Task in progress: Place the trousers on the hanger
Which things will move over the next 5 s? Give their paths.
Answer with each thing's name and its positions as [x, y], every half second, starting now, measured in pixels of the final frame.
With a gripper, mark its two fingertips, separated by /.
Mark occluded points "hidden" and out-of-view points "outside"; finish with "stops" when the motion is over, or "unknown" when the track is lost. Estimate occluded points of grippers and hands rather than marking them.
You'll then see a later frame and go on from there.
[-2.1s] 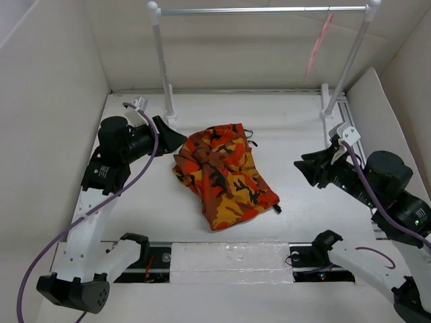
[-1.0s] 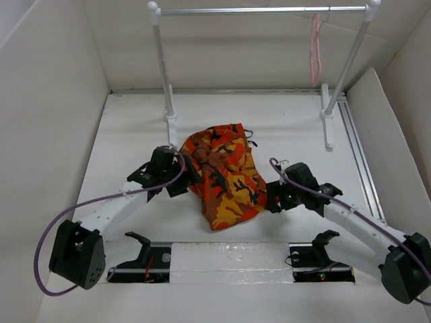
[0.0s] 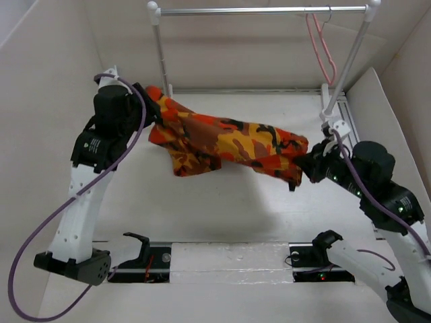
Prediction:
orange camouflage trousers: [221, 140] [219, 193] [221, 193] [223, 188] [228, 173] [228, 174] [230, 174] [239, 176] [250, 183] stops
robot's left gripper: [145, 112]/[158, 106] [139, 147]/[159, 138] [159, 154]/[181, 147] [161, 159]/[163, 159] [140, 151]/[153, 143] [158, 150]/[176, 142] [165, 142]/[178, 136] [162, 130]/[163, 129] [178, 156]/[191, 147] [190, 150]/[196, 146] [178, 130]/[179, 129]
robot's right gripper: [293, 157]/[293, 157] [285, 233]/[295, 223] [286, 193]/[302, 190] [284, 182]/[284, 182] [284, 178]/[304, 173] [292, 160]/[310, 160] [292, 157]/[292, 157] [318, 150]/[318, 150] [327, 157]/[327, 157] [323, 163]/[323, 163] [320, 166]/[320, 166]

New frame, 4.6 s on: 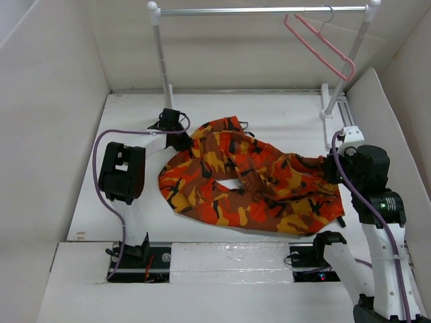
orange camouflage trousers: [251, 184] [249, 183] [247, 181] [246, 182] [246, 182] [246, 182] [246, 182] [246, 182] [245, 181] stops
robot's left gripper: [192, 147]/[194, 145] [170, 127]/[171, 126] [115, 134]/[117, 133] [142, 125]/[159, 119] [128, 178]/[144, 164] [129, 186]/[138, 172] [125, 179]/[127, 176] [112, 154]/[113, 152] [115, 186]/[118, 173] [116, 167]/[116, 166] [115, 156]/[116, 154]
robot's right gripper: [323, 163]/[323, 163] [320, 166]/[320, 166] [326, 154]/[326, 154] [329, 139]/[348, 141] [272, 169]/[274, 168] [259, 189]/[262, 186] [255, 192]/[258, 189] [252, 189]/[255, 186] [249, 188]/[252, 184] [250, 189]/[252, 186] [258, 177]/[261, 174]

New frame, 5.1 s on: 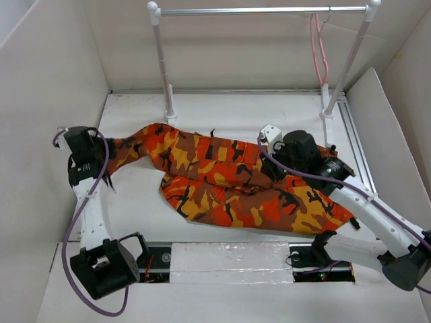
orange camouflage trousers: [242, 180] [240, 178] [240, 178] [240, 178] [246, 174] [253, 169] [257, 166] stops
robot's left gripper: [112, 141]/[112, 139] [107, 126]/[110, 119] [152, 132]/[162, 122] [171, 161]/[182, 154] [163, 177]/[174, 169] [182, 195]/[195, 190] [196, 187]/[198, 186] [209, 183]/[211, 182] [212, 176]/[214, 175] [191, 133]/[194, 132] [148, 152]/[161, 142]
robot's right gripper: [261, 169]/[264, 166] [292, 152]/[292, 152] [325, 154]/[340, 157] [325, 164]/[335, 169] [355, 138]/[355, 138] [333, 132]/[334, 132] [256, 175]/[261, 173] [259, 173]/[265, 171] [262, 163]/[267, 161] [268, 160]/[274, 158] [246, 149]/[246, 149]

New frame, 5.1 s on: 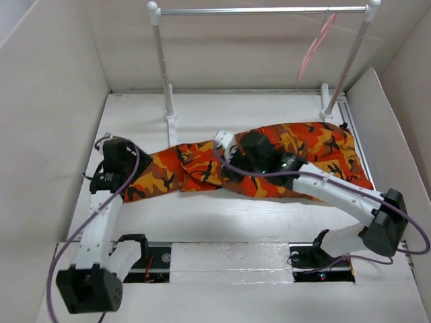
orange camouflage trousers: [256, 166] [256, 166] [255, 164] [253, 168] [252, 168] [251, 168] [251, 168] [247, 167] [238, 164] [241, 164] [241, 166]
robot's left gripper: [141, 170]/[151, 158] [142, 178]/[149, 167] [134, 167]/[140, 156] [125, 162]/[132, 151] [110, 169]/[120, 156] [132, 185]/[142, 172] [156, 180]/[164, 168] [153, 143]/[154, 141] [138, 173]/[139, 171] [125, 154]/[126, 152] [144, 144]/[145, 142]
robot's right gripper: [221, 172]/[221, 172] [179, 190]/[185, 177] [187, 184]/[187, 184] [152, 191]/[152, 191] [183, 180]/[184, 178] [257, 182]/[263, 176] [257, 196]/[262, 189] [265, 193]/[271, 187] [279, 193]/[289, 188] [283, 187]/[290, 185] [303, 174]/[319, 173]

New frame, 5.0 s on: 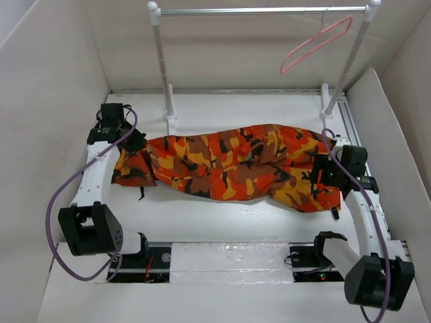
orange camouflage trousers: [241, 166] [241, 166] [243, 162] [244, 158] [241, 156] [240, 155] [240, 155] [240, 156] [238, 156] [235, 157] [231, 164]
robot's left gripper: [145, 143]/[146, 142] [150, 138]/[151, 136] [148, 143]/[149, 142] [153, 140]/[154, 139] [129, 130]/[138, 124] [152, 174]/[160, 169] [160, 155]/[170, 150] [158, 151]/[160, 150] [139, 154]/[141, 152] [99, 111]/[99, 109] [100, 163]/[101, 161]
robot's right gripper: [310, 176]/[326, 177] [329, 181]/[343, 189] [342, 160]/[342, 160] [340, 141]/[351, 148] [299, 148]/[307, 148] [280, 170]/[290, 166] [276, 177]/[285, 171] [273, 181]/[282, 174] [271, 190]/[279, 183] [267, 196]/[274, 187] [270, 193]/[277, 185]

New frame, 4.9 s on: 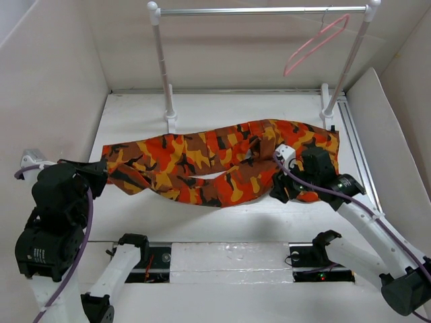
orange camouflage trousers: [232, 164] [230, 166] [231, 166] [233, 162] [234, 162] [236, 161] [239, 162] [241, 163] [237, 167] stops
robot's left gripper: [103, 161]/[104, 159] [112, 177]/[114, 175] [117, 154]/[119, 152] [130, 121]/[132, 120] [131, 120]/[132, 118] [119, 110]/[121, 108] [113, 147]/[114, 145] [104, 172]/[105, 169] [85, 175]/[92, 157] [112, 203]/[120, 184] [114, 203]/[116, 184]
robot's right gripper: [269, 194]/[277, 185] [278, 185]/[278, 185] [293, 179]/[307, 176] [331, 187]/[345, 193] [334, 195]/[337, 197] [374, 137]/[378, 139] [369, 156]/[373, 159] [367, 169]/[377, 176] [298, 149]/[298, 149] [242, 195]/[248, 186] [252, 200]/[257, 188]

